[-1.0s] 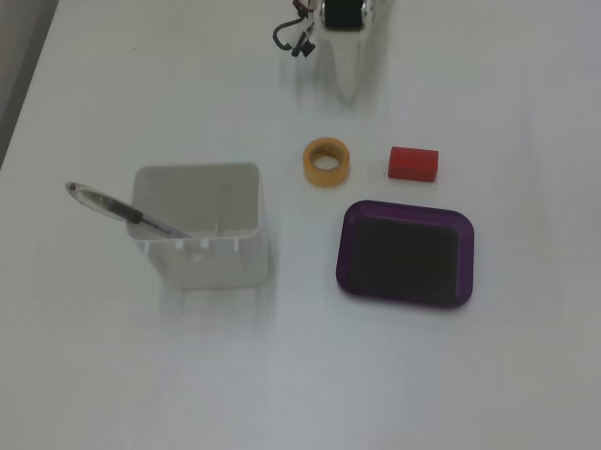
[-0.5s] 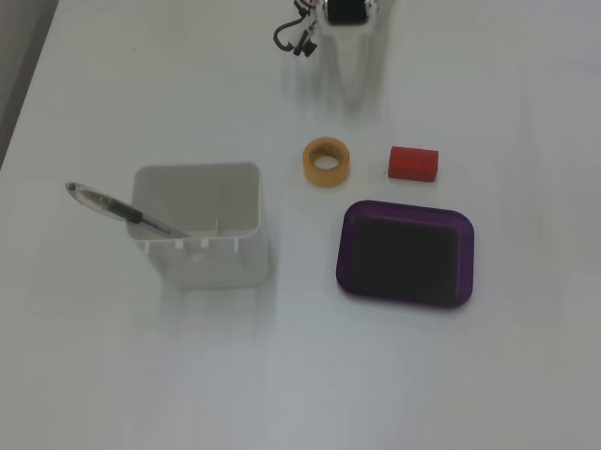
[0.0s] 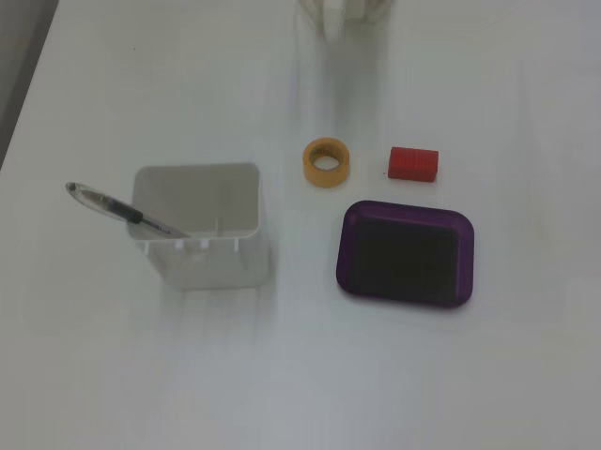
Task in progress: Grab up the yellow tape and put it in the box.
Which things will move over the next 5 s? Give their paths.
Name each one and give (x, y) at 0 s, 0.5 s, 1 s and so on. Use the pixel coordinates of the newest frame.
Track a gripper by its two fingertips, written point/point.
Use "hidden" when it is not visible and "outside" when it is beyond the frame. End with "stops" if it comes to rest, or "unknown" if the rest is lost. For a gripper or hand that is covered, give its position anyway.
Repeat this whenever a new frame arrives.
yellow tape roll: (326, 162) (326, 162) (326, 162) (325, 162) (326, 154) (349, 129) (420, 120) (415, 213) (406, 239) (402, 242) (400, 244)
gripper: (334, 50)/(334, 50) (337, 95)/(340, 107) (339, 124)/(343, 145) (316, 130)/(319, 151) (318, 127)/(320, 145) (335, 116)/(335, 116) (424, 87)/(425, 87) (431, 205)/(432, 206) (401, 223)/(401, 224) (402, 197)/(408, 208) (402, 66)/(407, 73)

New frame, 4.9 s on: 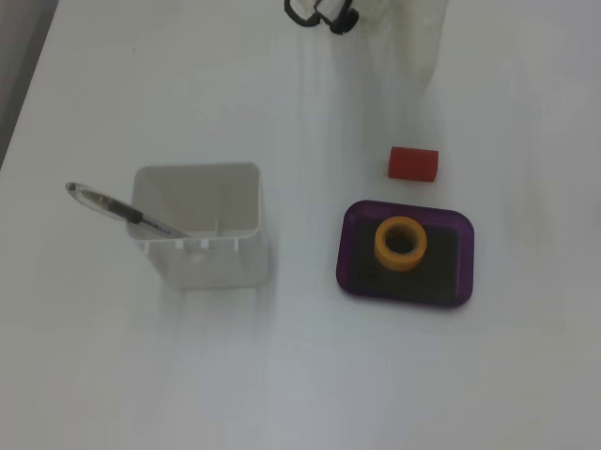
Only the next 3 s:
gripper: (408, 84)/(414, 90) (384, 37)/(389, 42) (374, 50)/(378, 52) (371, 82)/(374, 86) stops

